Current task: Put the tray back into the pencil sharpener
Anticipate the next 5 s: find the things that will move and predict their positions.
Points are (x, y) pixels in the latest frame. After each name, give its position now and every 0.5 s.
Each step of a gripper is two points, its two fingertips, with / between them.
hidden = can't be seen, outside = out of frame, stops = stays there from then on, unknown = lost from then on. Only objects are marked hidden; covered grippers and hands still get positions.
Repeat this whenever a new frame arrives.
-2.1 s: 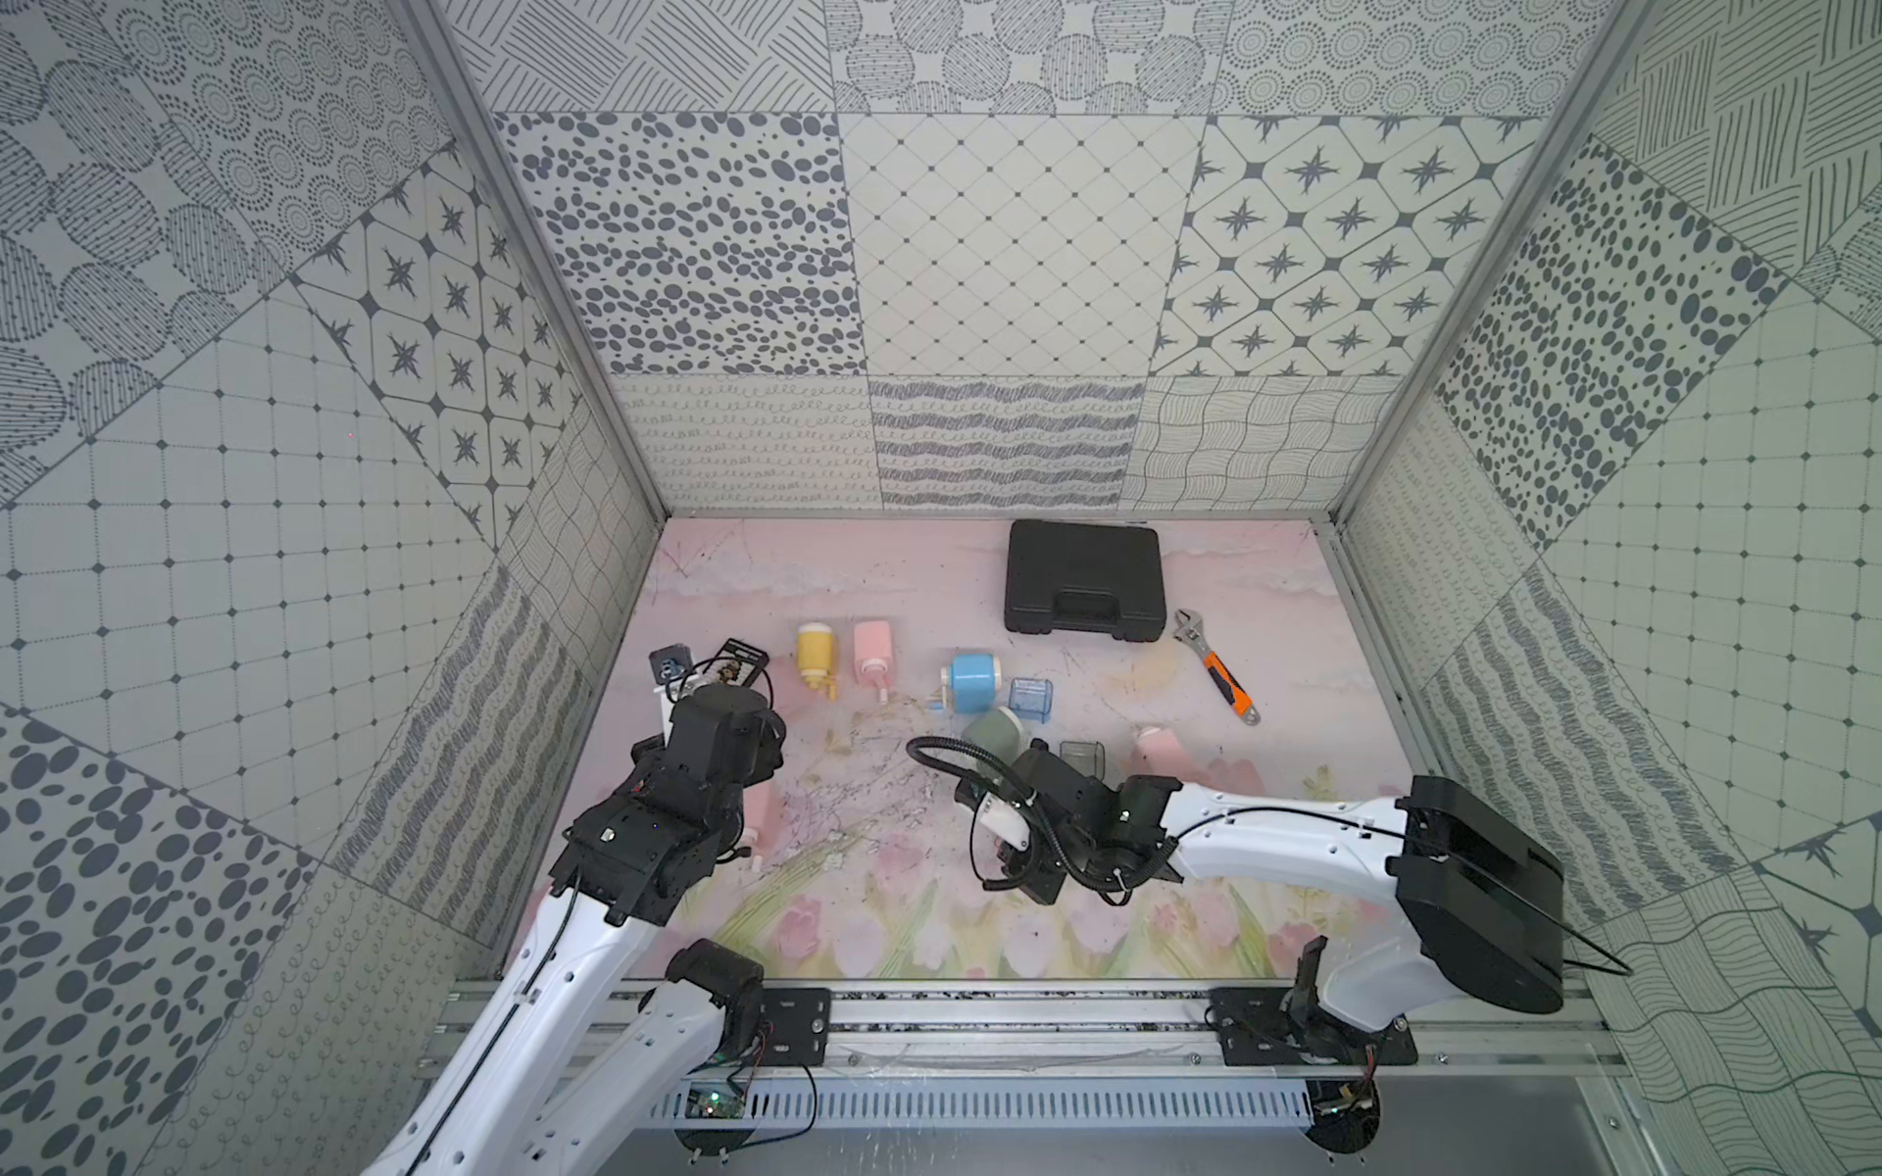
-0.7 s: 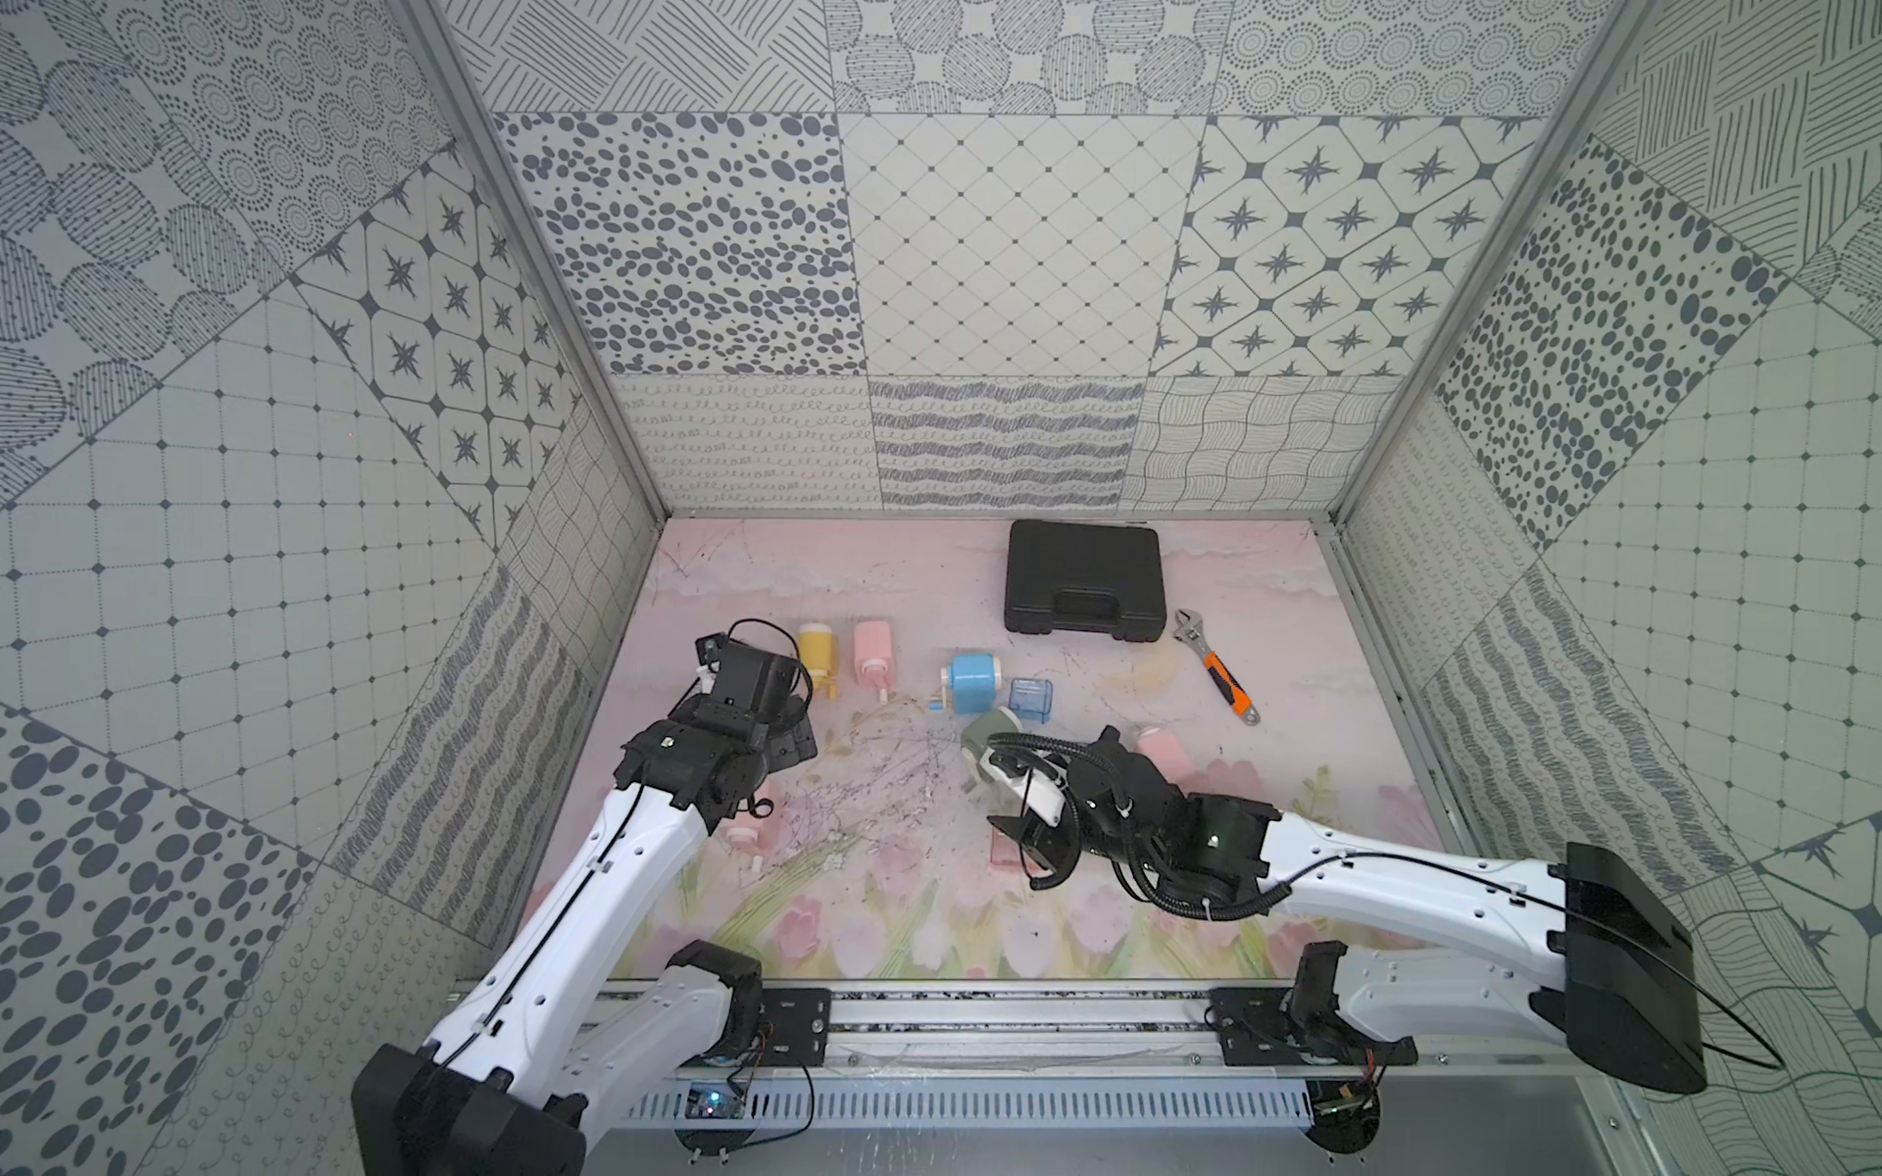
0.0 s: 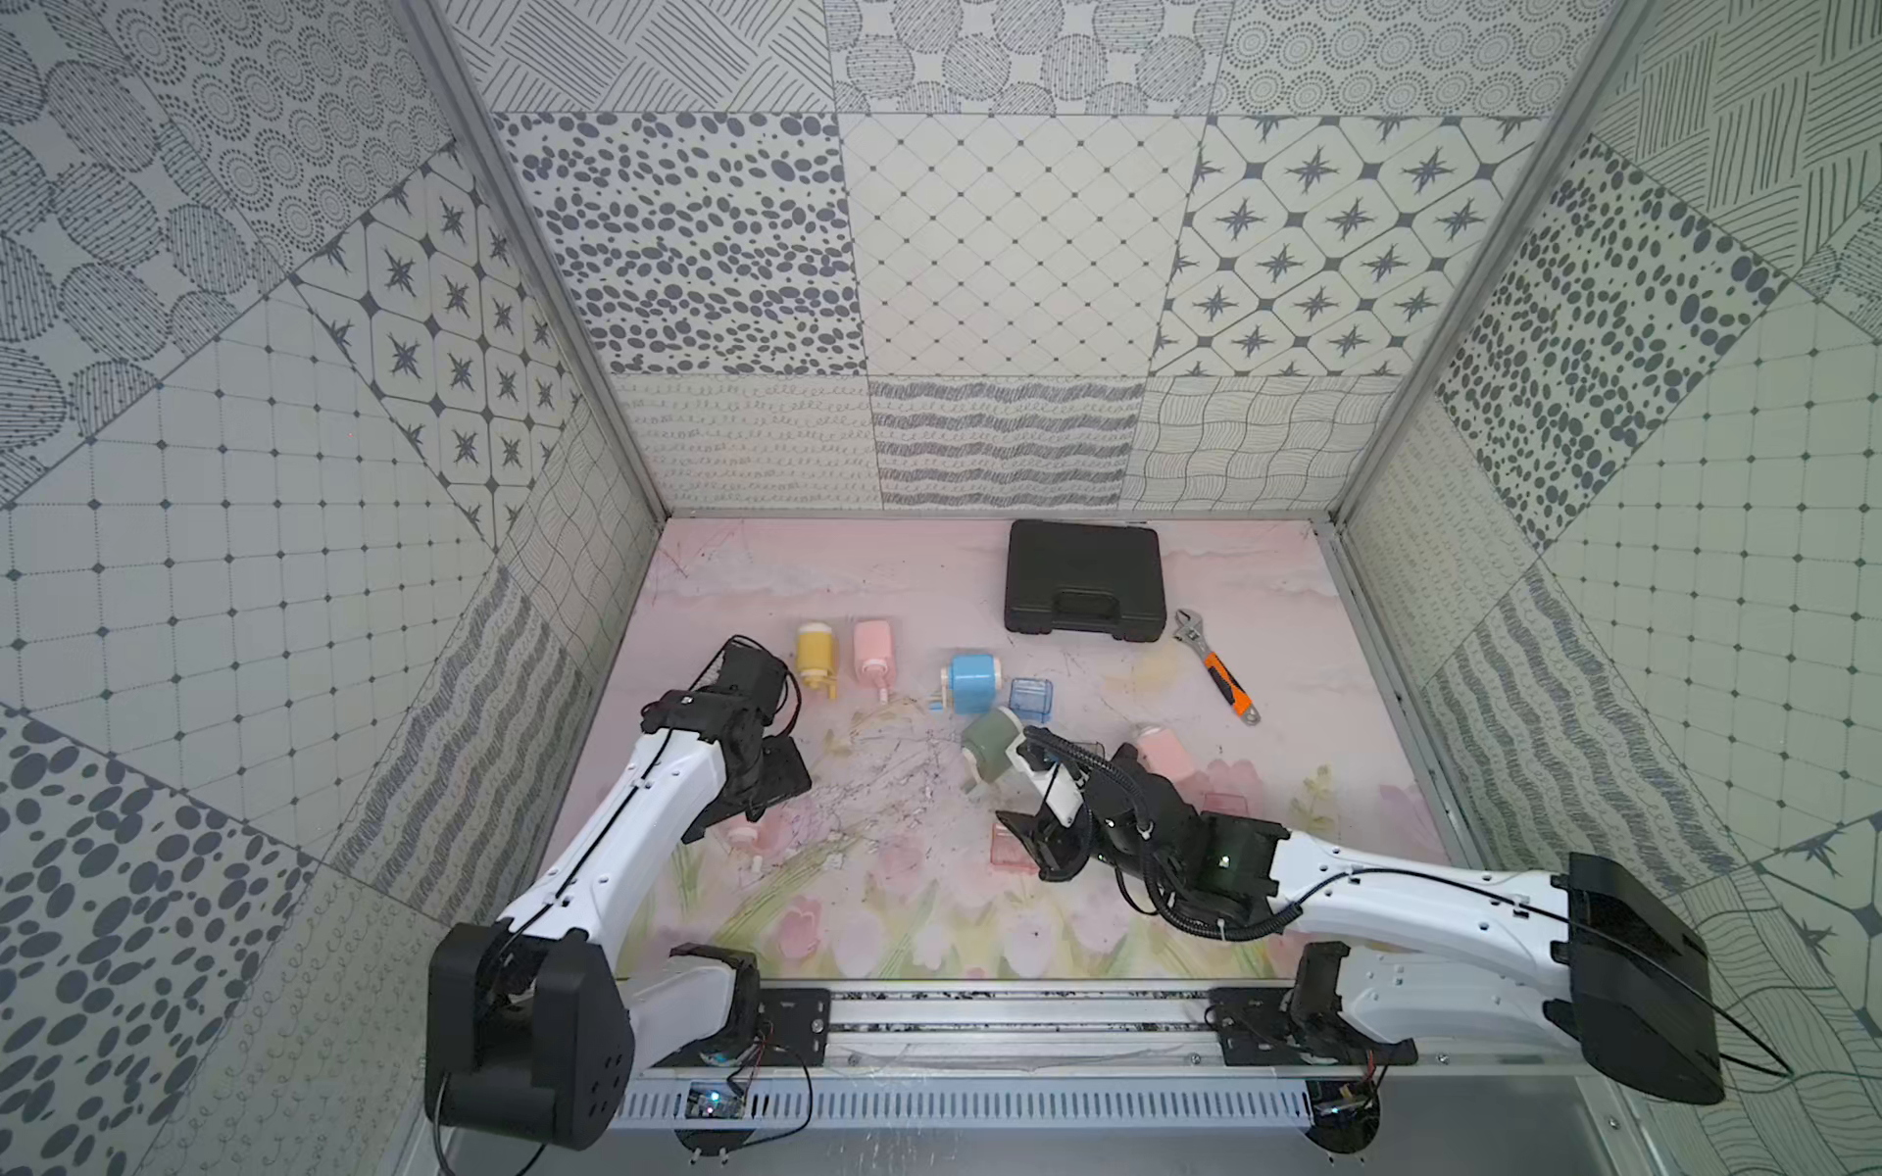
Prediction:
pink pencil sharpener: (753, 820) (753, 820) (756, 817) (826, 812) (929, 829) (944, 847) (940, 846) (935, 843) (939, 847) (949, 847) (957, 847)
robot's left gripper: (705, 822)/(783, 788) (730, 831)/(786, 810) (750, 815)/(792, 800) (830, 741)/(868, 753) (921, 805)/(927, 851) (933, 822)/(927, 866) (930, 816)/(922, 870) (926, 816)/(921, 864) (933, 826)/(929, 866) (941, 823)/(939, 866) (949, 821)/(949, 864)
robot's right gripper: (997, 815)/(1028, 776) (1004, 814)/(1036, 779) (1012, 804)/(1044, 774) (1082, 788)/(1115, 788) (1085, 823)/(1114, 832) (1060, 824)/(1086, 834) (1047, 825)/(1071, 834) (1029, 822)/(1047, 828) (1028, 830)/(1044, 834) (1027, 842)/(1039, 845) (1003, 844)/(1014, 846)

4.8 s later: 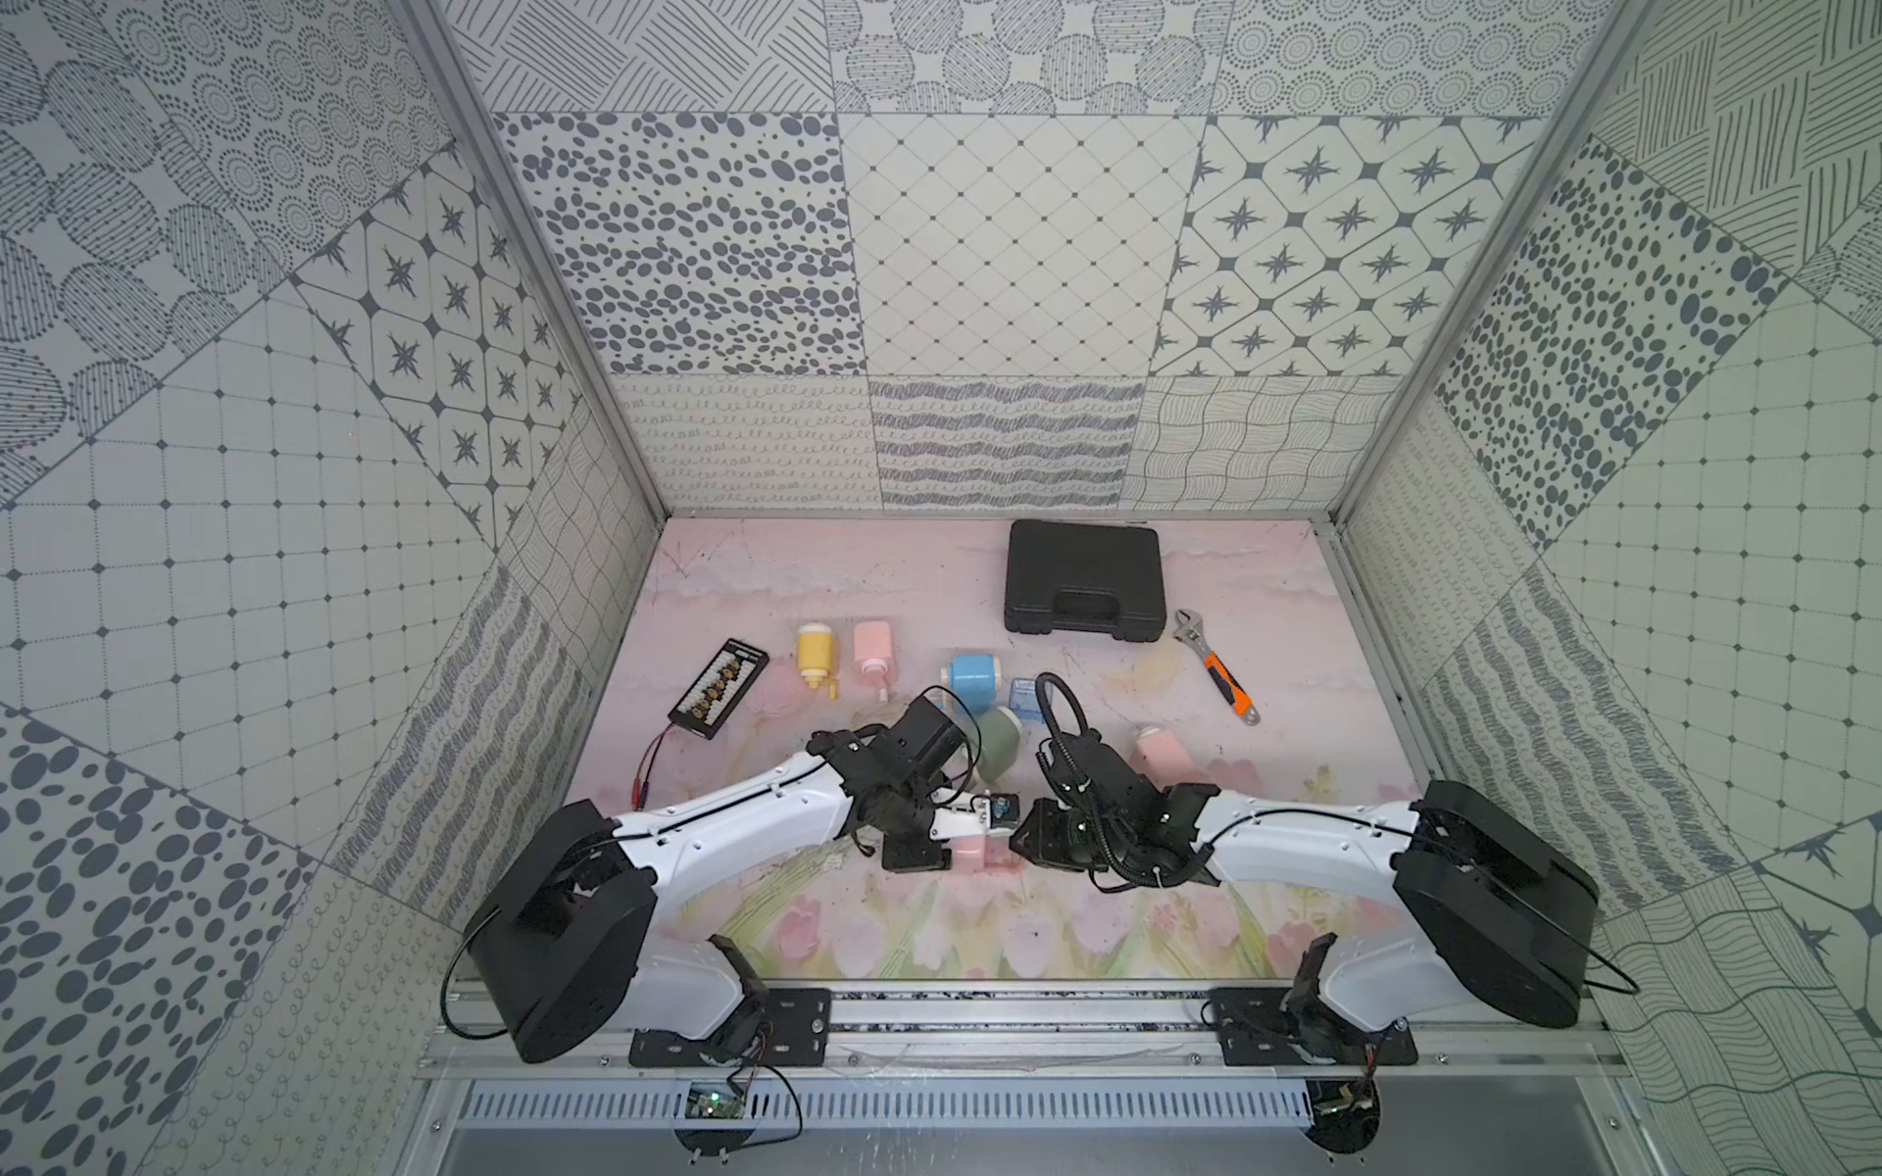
pink pencil sharpener: (956, 847) (959, 847) (964, 839) (951, 815) (933, 786) (916, 758) (784, 730) (759, 702) (766, 679) (765, 665) (762, 662)
clear pink tray: (997, 847) (976, 847) (981, 839) (967, 812) (947, 779) (928, 746) hidden hidden hidden hidden hidden
robot's left gripper: (948, 821)/(948, 864) (949, 820)/(949, 863) (953, 815)/(955, 858) (957, 810)/(959, 853) (954, 805)/(959, 848) (893, 737)/(921, 773) (731, 698)/(776, 703) (722, 716)/(764, 717) (743, 703)/(781, 703) (747, 672)/(784, 672) (738, 674)/(790, 672)
robot's right gripper: (1009, 846)/(1020, 848) (991, 839)/(1000, 841) (1014, 835)/(1023, 837) (997, 851)/(1004, 853) (1012, 836)/(1023, 838) (1065, 819)/(1078, 823) stops

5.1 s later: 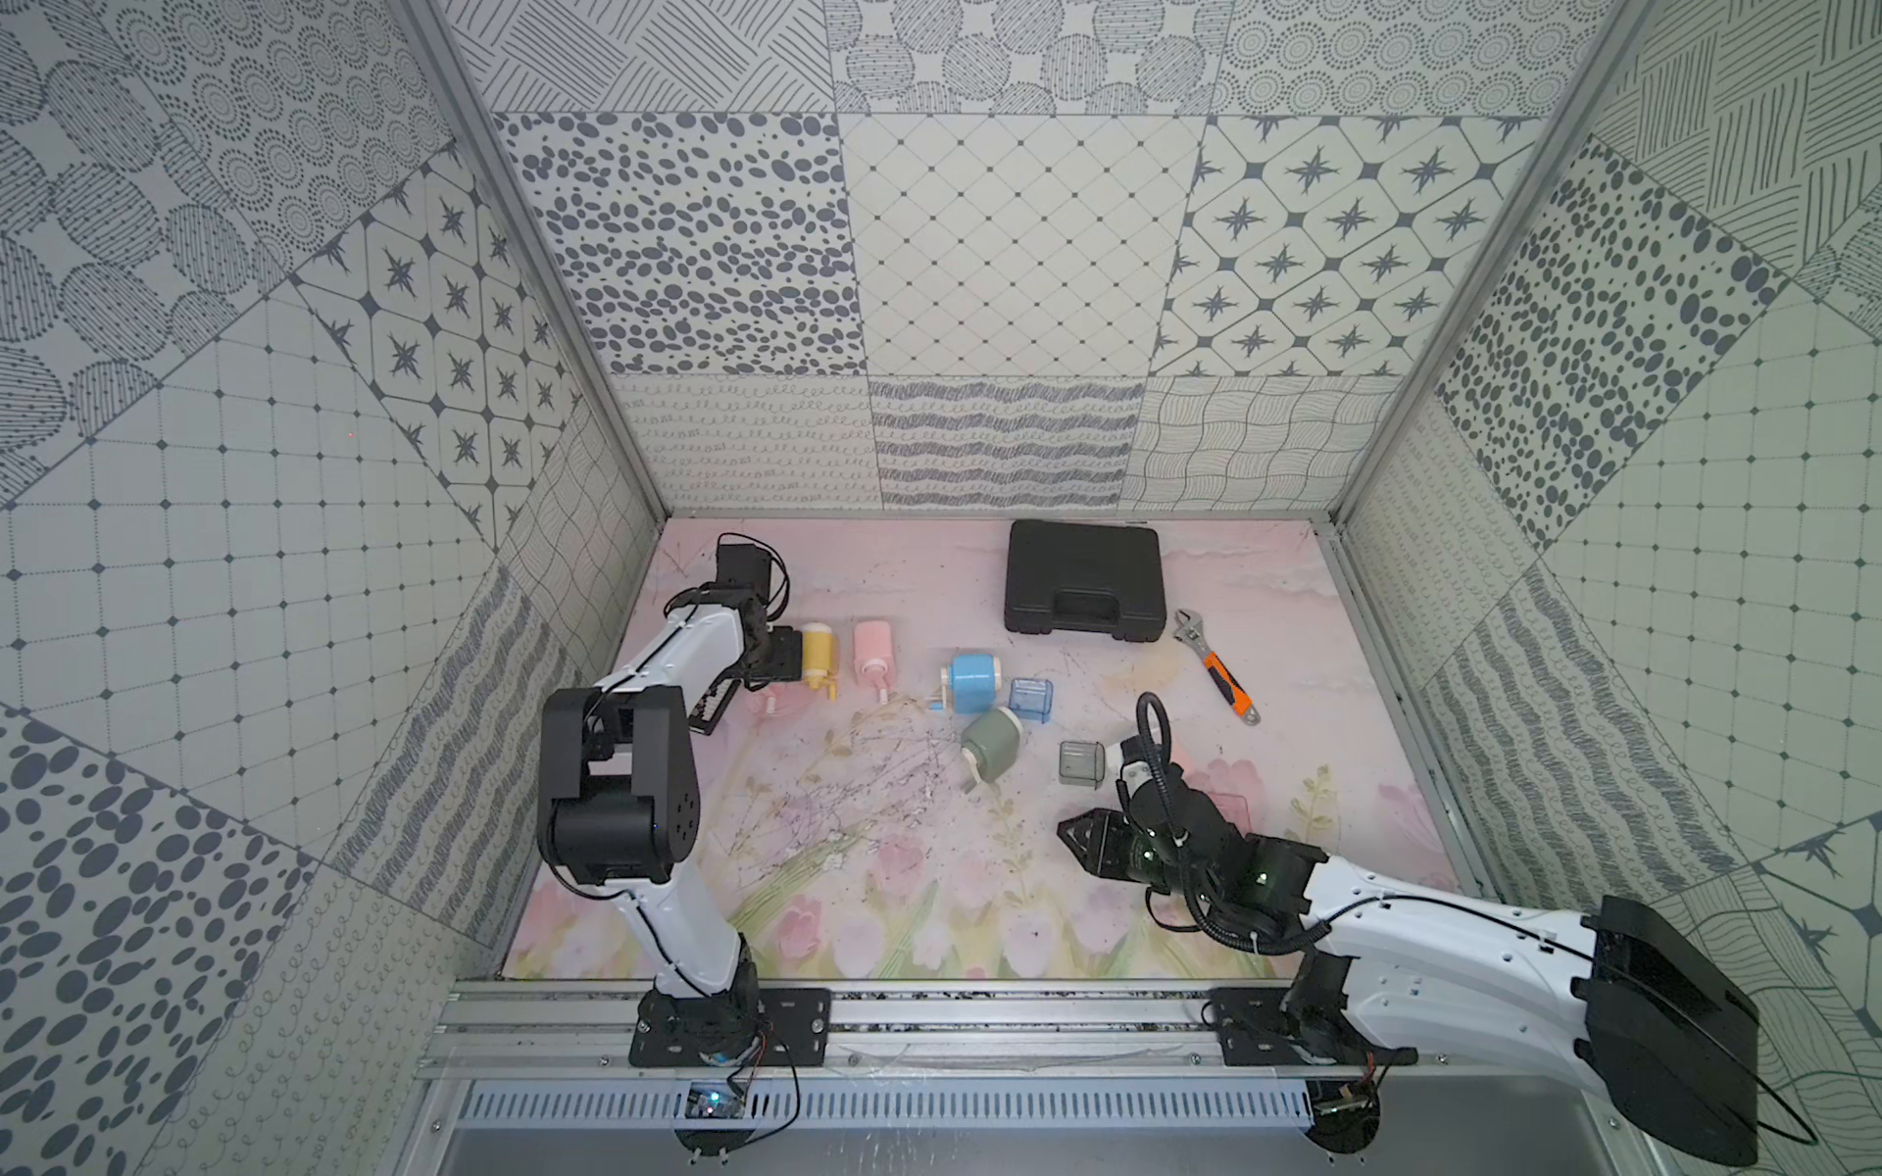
clear grey tray: (1079, 761) (1079, 761) (1079, 761) (1079, 761) (1079, 761) (1065, 793) (1052, 838) stops
robot's left gripper: (734, 671)/(789, 669) (698, 662)/(760, 655) (732, 642)/(788, 638) (800, 634)/(851, 649) (821, 632)/(869, 654) (864, 648)/(907, 679) (892, 690)/(931, 721) (923, 710)/(964, 747) (960, 725)/(1004, 764) (972, 732)/(1005, 761) (964, 740)/(992, 770)
robot's right gripper: (1059, 829)/(1072, 832) (1071, 815)/(1091, 820) (1074, 739)/(1098, 745) (1088, 761)/(1110, 765) (1095, 762)/(1105, 763) (1076, 777)/(1077, 777) (1077, 840)/(1078, 840) (1073, 826)/(1099, 829) (1101, 823)/(1126, 829) stops

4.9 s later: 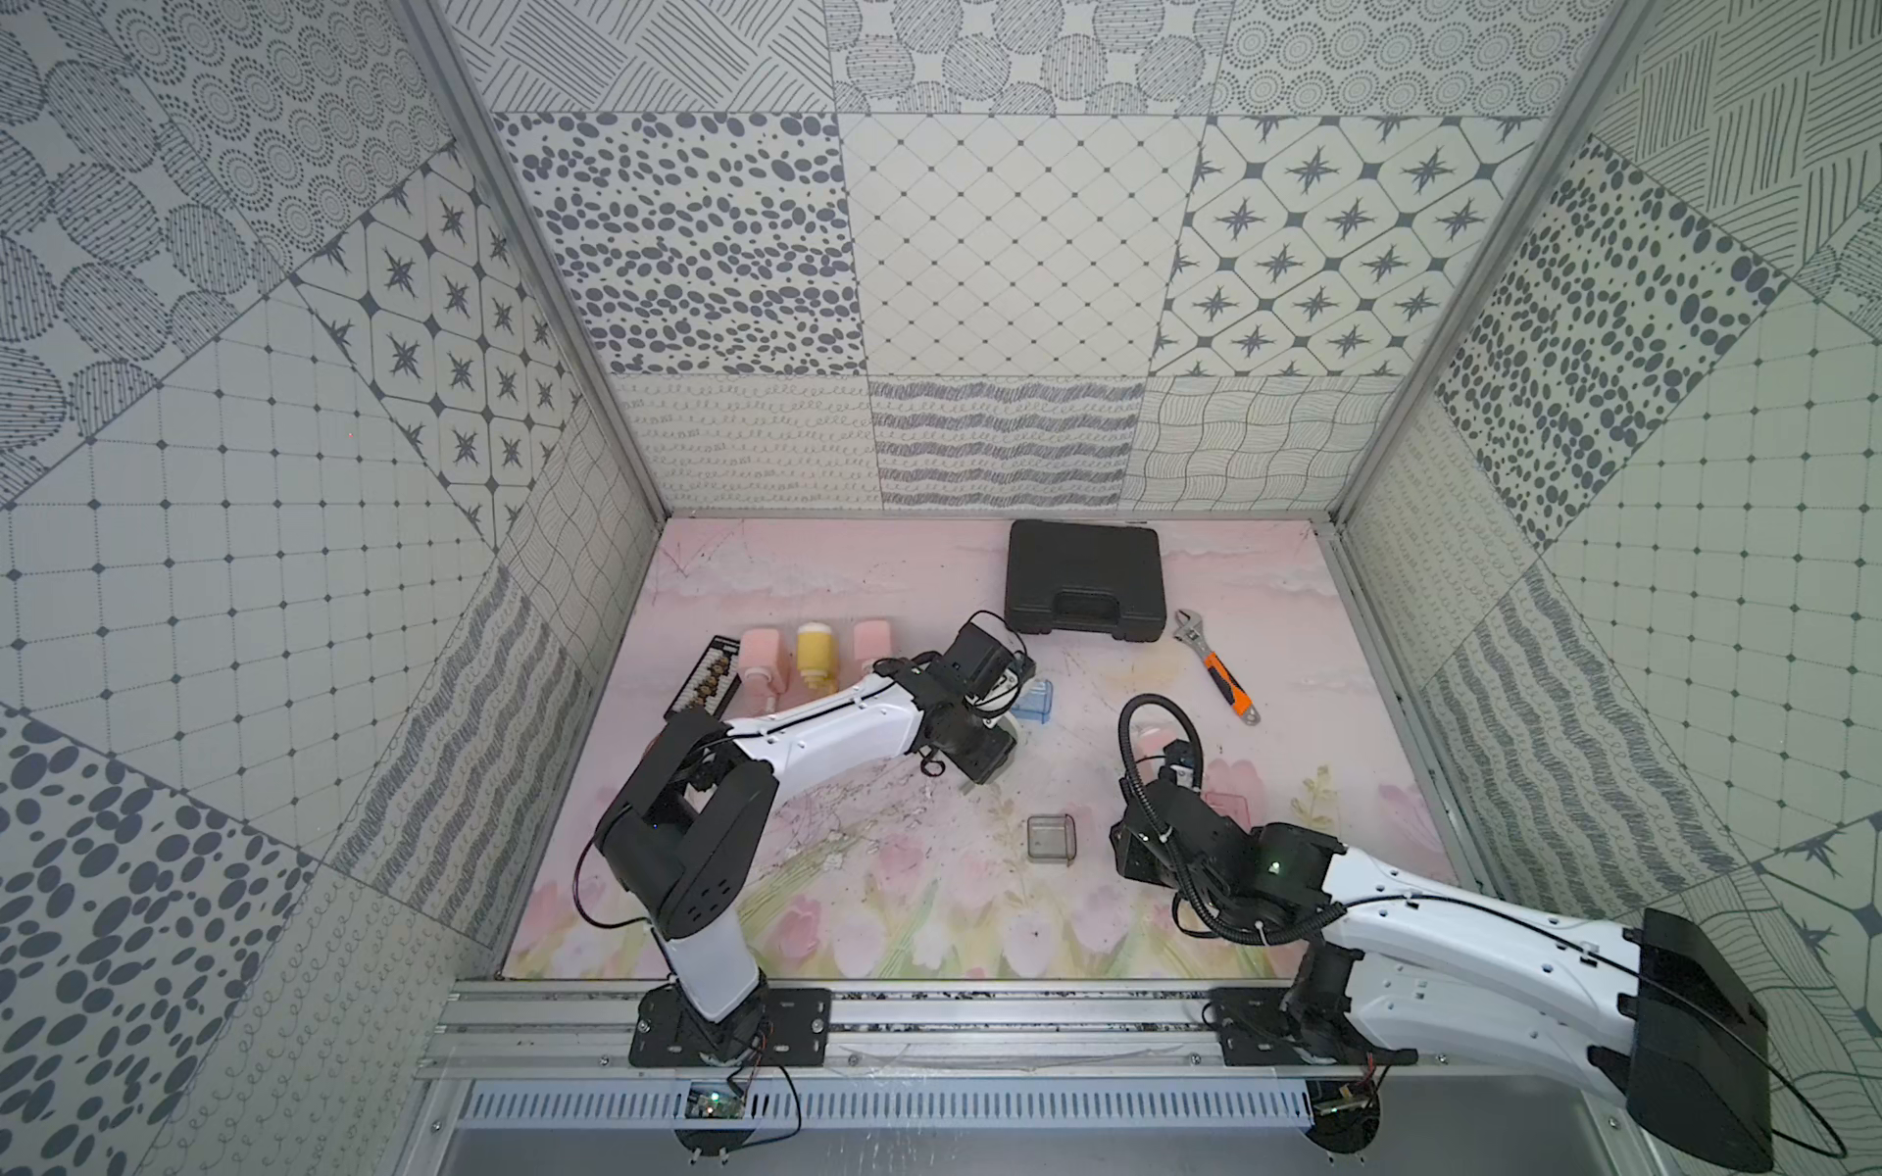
green pencil sharpener: (991, 744) (973, 797) (991, 844) (999, 846) (1005, 844) (1009, 838) (1010, 833) (1005, 827) (1001, 821) (941, 764) hidden
robot's left gripper: (972, 734)/(1001, 762) (956, 782)/(974, 822) (985, 822)/(988, 869) (1001, 820)/(1000, 867) (1003, 806)/(1004, 853) (1005, 806)/(1007, 852) (1005, 804)/(1008, 850) (1007, 802)/(1010, 848) (1003, 799)/(1008, 845) (938, 737)/(967, 774) (813, 728)/(857, 733)
robot's right gripper: (1113, 831)/(1138, 838) (1108, 826)/(1131, 833) (1073, 837)/(1094, 843) (1063, 836)/(1081, 841) (1062, 831)/(1078, 835) (1051, 830)/(1062, 834) (1043, 815)/(1058, 821) (1058, 832)/(1066, 835) (1036, 830)/(1047, 834) (1083, 790)/(1096, 795) (1077, 806)/(1091, 811)

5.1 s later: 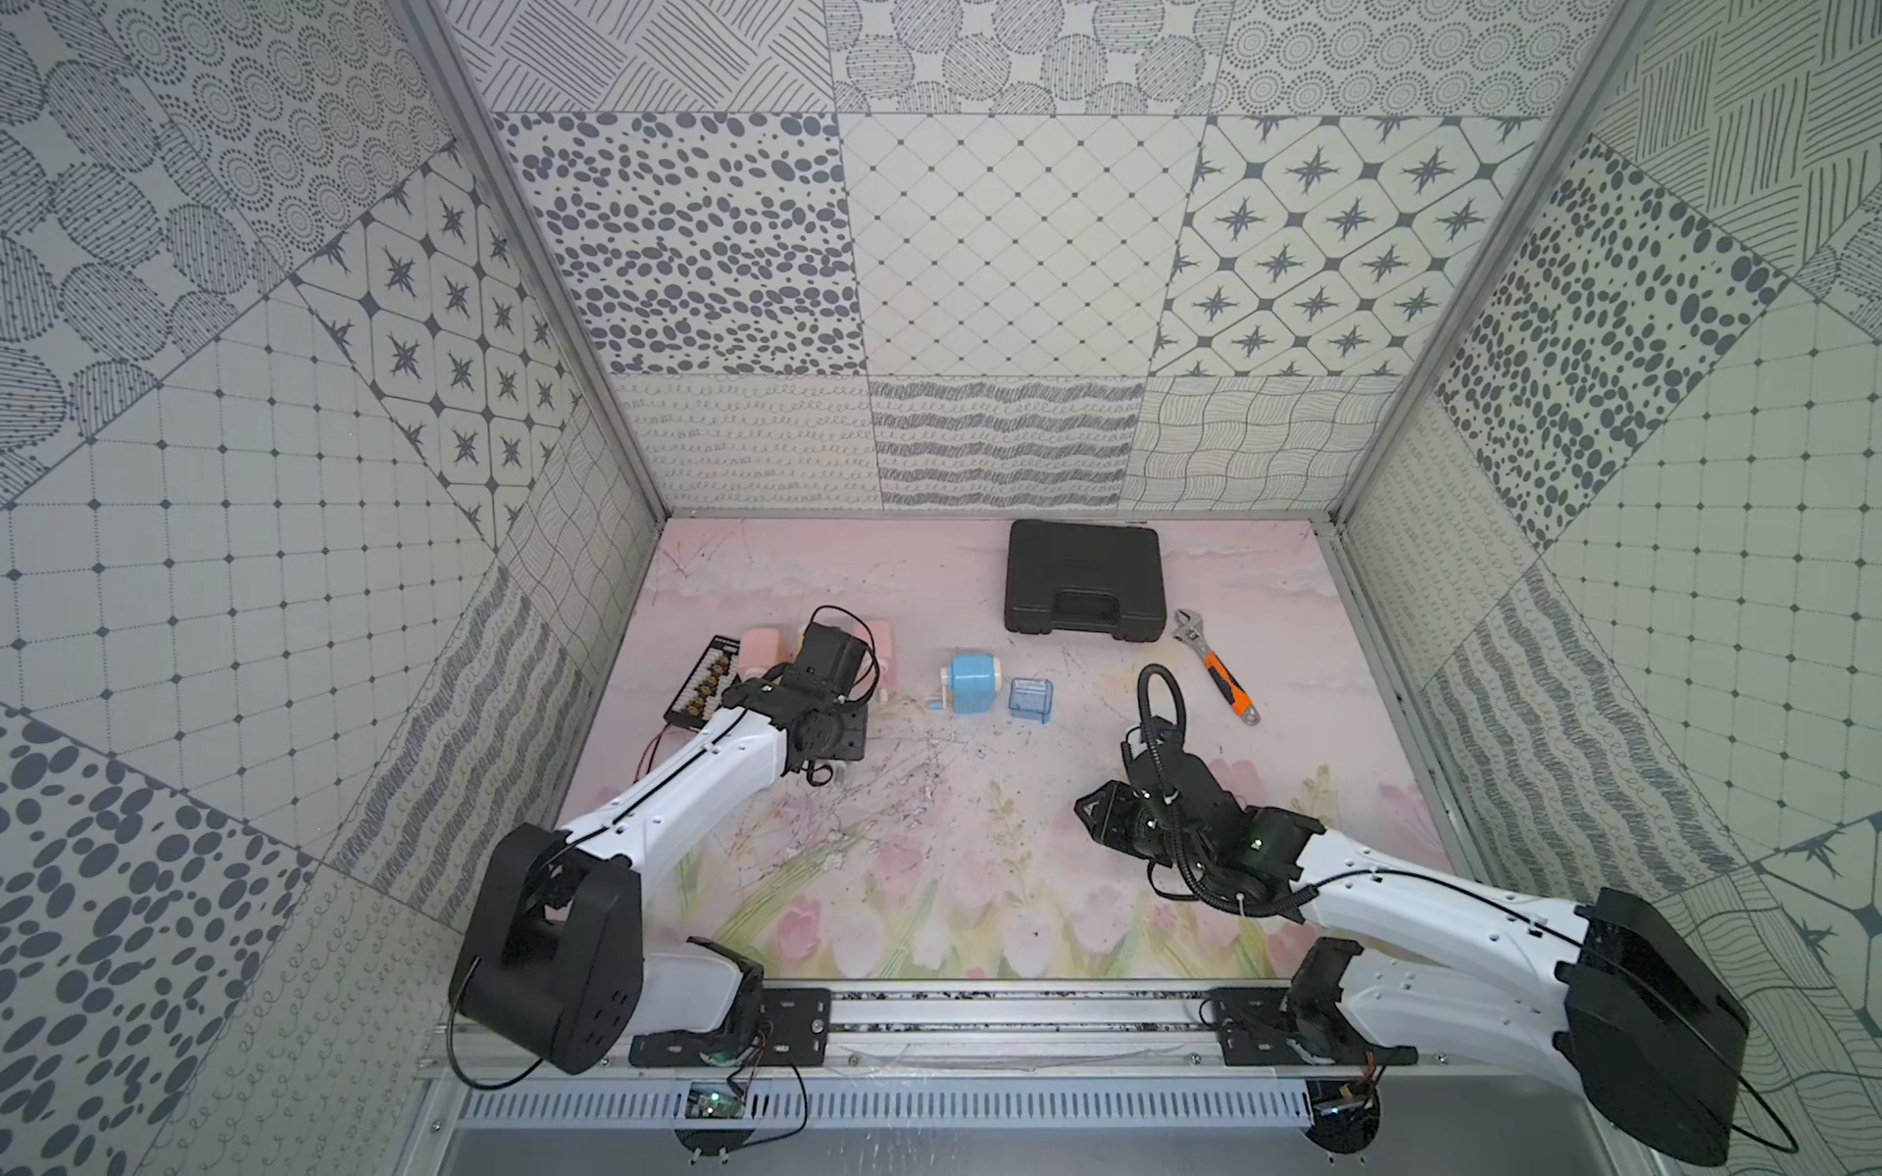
clear blue tray: (1029, 697) (1029, 697) (1029, 697) (1029, 697) (1029, 696) (1029, 694) (1027, 748) (1035, 789) (1045, 822) stops
robot's left gripper: (809, 730)/(852, 732) (810, 736)/(852, 733) (794, 728)/(860, 721) (800, 682)/(862, 682) (824, 658)/(885, 668) (830, 631)/(887, 643) (828, 608)/(887, 623) (845, 612)/(900, 633) (891, 618)/(939, 649) (952, 648)/(977, 702) (964, 647)/(979, 702)
robot's right gripper: (1077, 805)/(1090, 810) (1078, 800)/(1092, 806) (1083, 800)/(1097, 805) (1057, 726)/(1079, 735) (1040, 690)/(1060, 696) (1047, 702)/(1047, 702) (1049, 735)/(1049, 735) (1067, 828)/(1069, 828) (1053, 819)/(1076, 819) (1089, 812)/(1116, 814) (1093, 819)/(1122, 821)

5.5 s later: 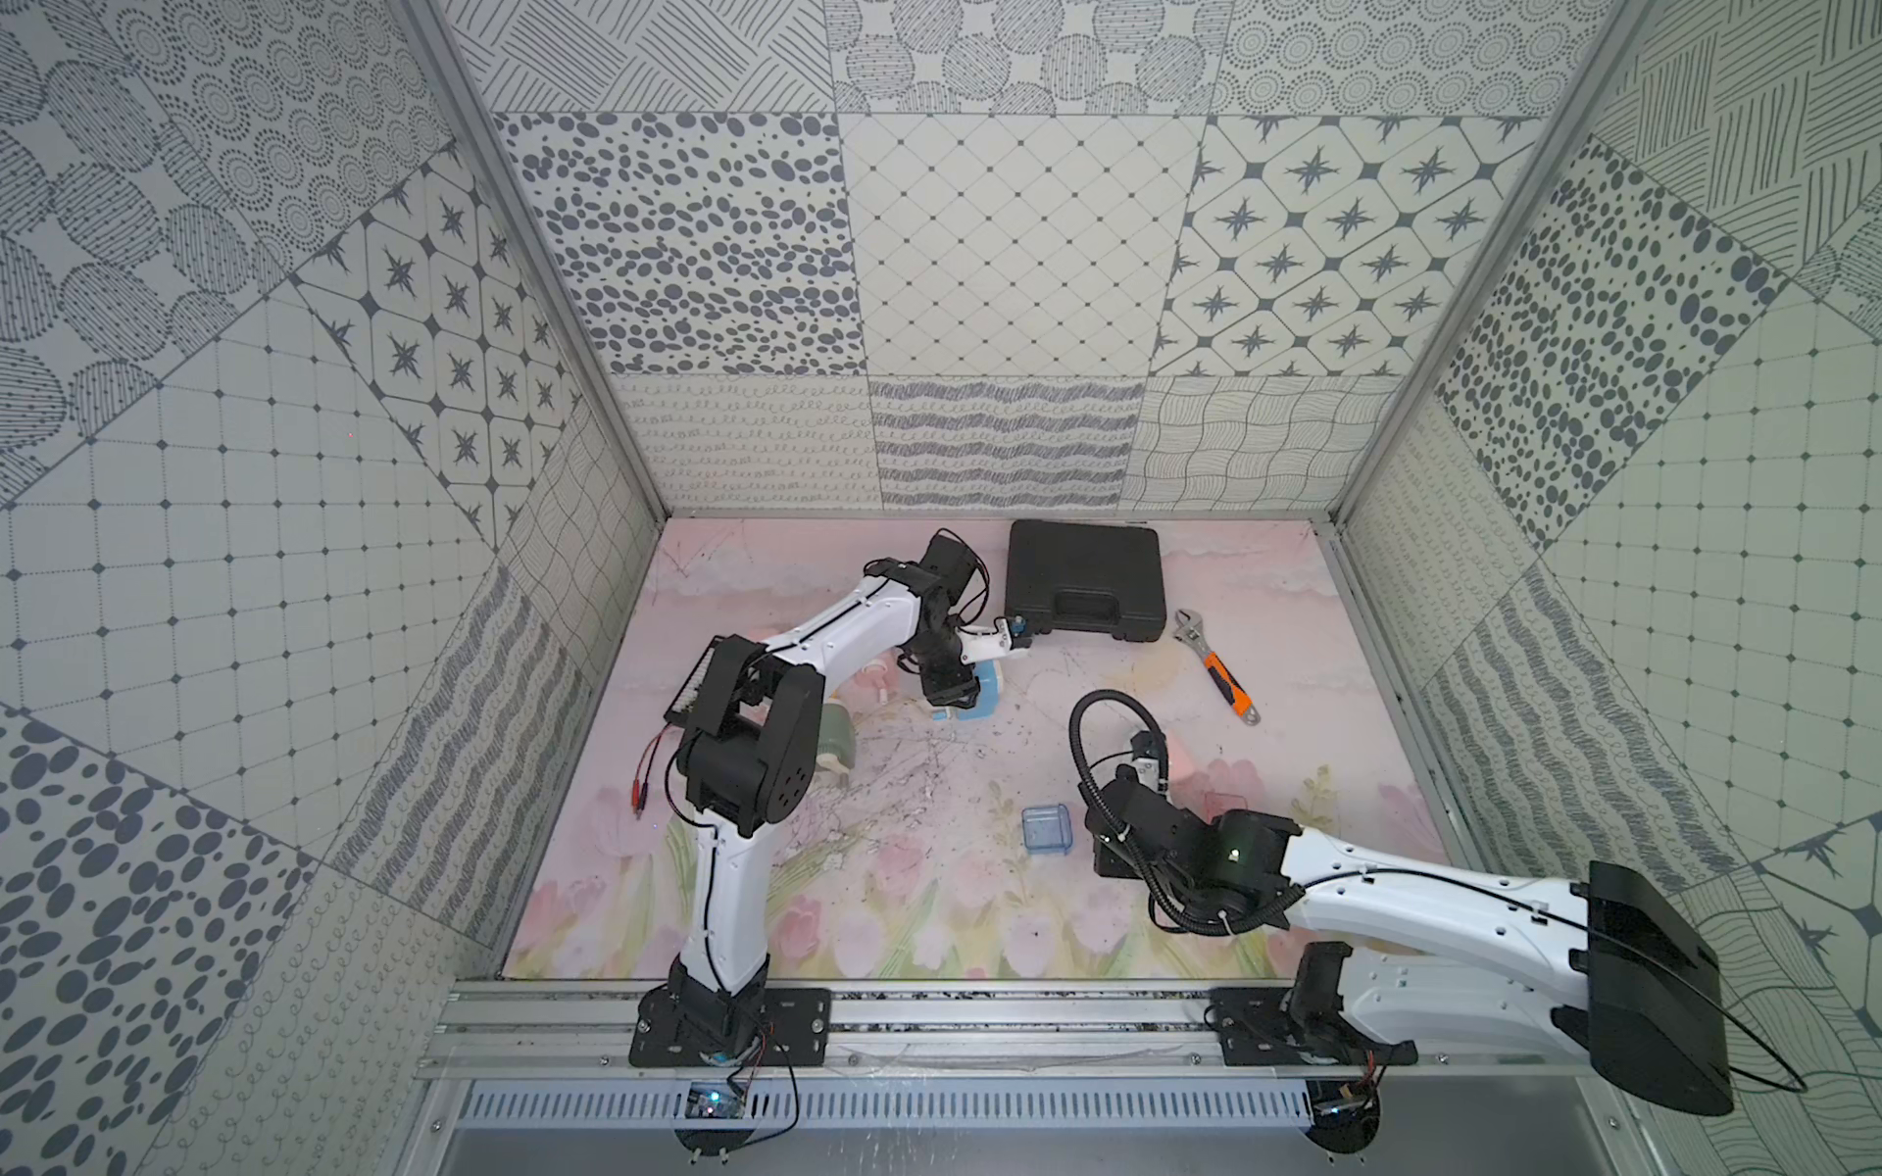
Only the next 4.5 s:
blue pencil sharpener: (970, 685) (957, 726) (972, 817) (997, 835) stops
robot's left gripper: (966, 672)/(973, 706) (949, 705)/(955, 743) (963, 797)/(965, 841) (986, 812)/(988, 856) stops
robot's right gripper: (1093, 825)/(1122, 828) (1090, 830)/(1116, 834) (1073, 813)/(1097, 820) (1049, 821)/(1069, 827) (1036, 827)/(1053, 831) (1040, 830)/(1054, 833) (1045, 831)/(1058, 833) (1052, 824)/(1067, 827) (1030, 823)/(1044, 826) (1057, 816)/(1073, 822)

